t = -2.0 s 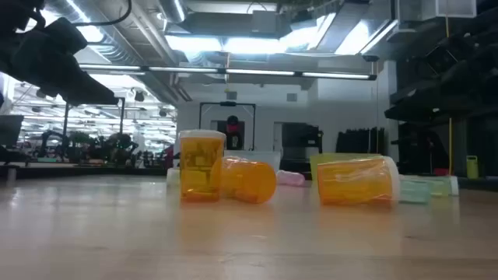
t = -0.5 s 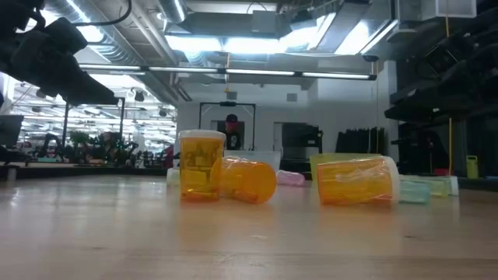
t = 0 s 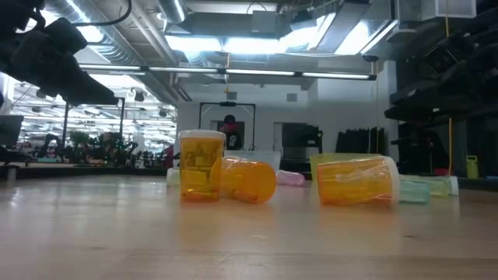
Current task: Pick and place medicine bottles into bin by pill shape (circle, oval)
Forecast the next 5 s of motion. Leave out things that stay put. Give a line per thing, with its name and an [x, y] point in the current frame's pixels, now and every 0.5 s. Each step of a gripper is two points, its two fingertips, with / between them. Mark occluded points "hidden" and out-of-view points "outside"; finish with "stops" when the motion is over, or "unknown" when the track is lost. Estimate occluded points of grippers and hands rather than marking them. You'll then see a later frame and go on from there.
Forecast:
robot's left gripper: [117, 102]/[113, 97] [117, 102]/[113, 97] [117, 102]/[113, 97] [123, 91]/[120, 85] [127, 78]/[124, 71] [148, 74]/[149, 65] [180, 85]/[183, 78] [193, 138]/[197, 136] [183, 172]/[184, 173] [184, 183]/[186, 186] [186, 182]/[188, 184]

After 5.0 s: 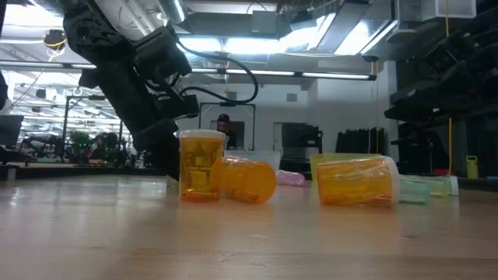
small yellow bottle with white cap: [187, 178] [200, 157] [231, 116] [244, 119] hidden hidden hidden hidden hidden hidden hidden
robot's left gripper: [186, 182]/[188, 184] [214, 161]/[216, 161] [235, 118]/[241, 116] [245, 124]/[251, 123] [246, 124]/[253, 122] [255, 117]/[262, 116] [227, 89]/[231, 87] [187, 103]/[187, 101] stops
robot's right gripper: [408, 104]/[388, 116] [408, 104]/[388, 116] [408, 104]/[388, 116] [408, 104]/[388, 116] [408, 104]/[388, 116] [408, 104]/[388, 116] [408, 104]/[388, 116] [400, 104]/[382, 106] [382, 71]/[376, 93] [354, 65]/[357, 84] [307, 120]/[318, 126]

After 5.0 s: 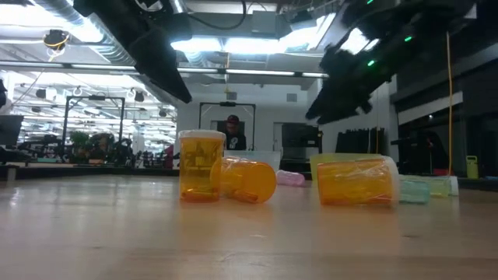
small pink bottle: [289, 178] [289, 178] [289, 178] [289, 178] [261, 156] [251, 125] [253, 119] [255, 119] hidden hidden hidden
robot's right gripper: [307, 120]/[318, 126] [280, 163]/[296, 165] [281, 186]/[298, 185] [285, 186]/[294, 186] [259, 165]/[263, 167] [248, 123]/[254, 122] [252, 124]/[261, 125] [252, 123]/[260, 124] [250, 123]/[265, 124] [266, 102]/[277, 104] [367, 90]/[376, 92]

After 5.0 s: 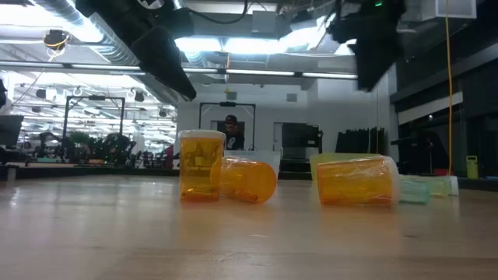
pale green bottle with white cap: [437, 185] [437, 185] [437, 185] [437, 185] [440, 185] [409, 162] [379, 139] [332, 114] [283, 105] [248, 121] hidden
robot's right gripper: [367, 90]/[376, 92] [447, 119]/[453, 118] [444, 168]/[452, 169] [422, 180]/[433, 180] [430, 193]/[443, 194] [425, 193]/[443, 196] [395, 168]/[402, 170] [312, 86]/[317, 89] [271, 105]/[276, 108] [239, 119]/[245, 122] [239, 115]/[246, 118]

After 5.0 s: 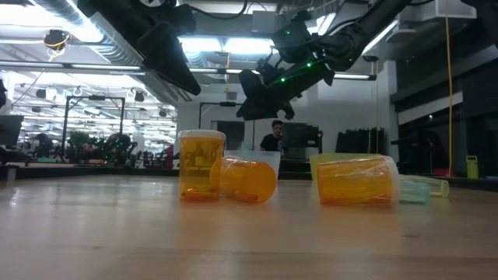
pale yellow bottle: [421, 186] [421, 186] [421, 186] [421, 186] [421, 186] [421, 186] [421, 186] [419, 186] [417, 185] [371, 158] [321, 103]
robot's right gripper: [239, 115]/[246, 118] [236, 106]/[244, 109] [261, 96]/[270, 99] [346, 113]/[350, 110] [392, 99]/[393, 95] [431, 135]/[438, 135] [433, 174]/[441, 176] [428, 194]/[435, 194] [422, 195]/[428, 195] [366, 165]/[371, 168] [304, 92]/[309, 97]

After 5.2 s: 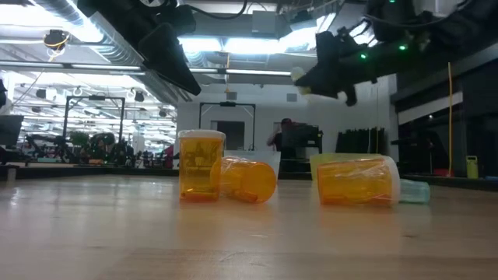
pale yellow bottle: [301, 81] [259, 100] hidden hidden hidden hidden hidden hidden hidden hidden hidden
small teal bottle: [405, 191] [405, 191] [405, 191] [405, 191] [405, 191] [405, 191] [405, 191] [405, 191] [405, 191] [399, 191] [369, 189]
robot's right gripper: [296, 83]/[300, 89] [255, 104]/[261, 107] [247, 98]/[256, 101] [296, 91]/[304, 96] [369, 88]/[373, 93] [415, 129]/[417, 136] [404, 143]/[405, 155] [404, 154]/[405, 164] [439, 147]/[439, 164] [432, 183]/[436, 195] [372, 185]/[382, 191]

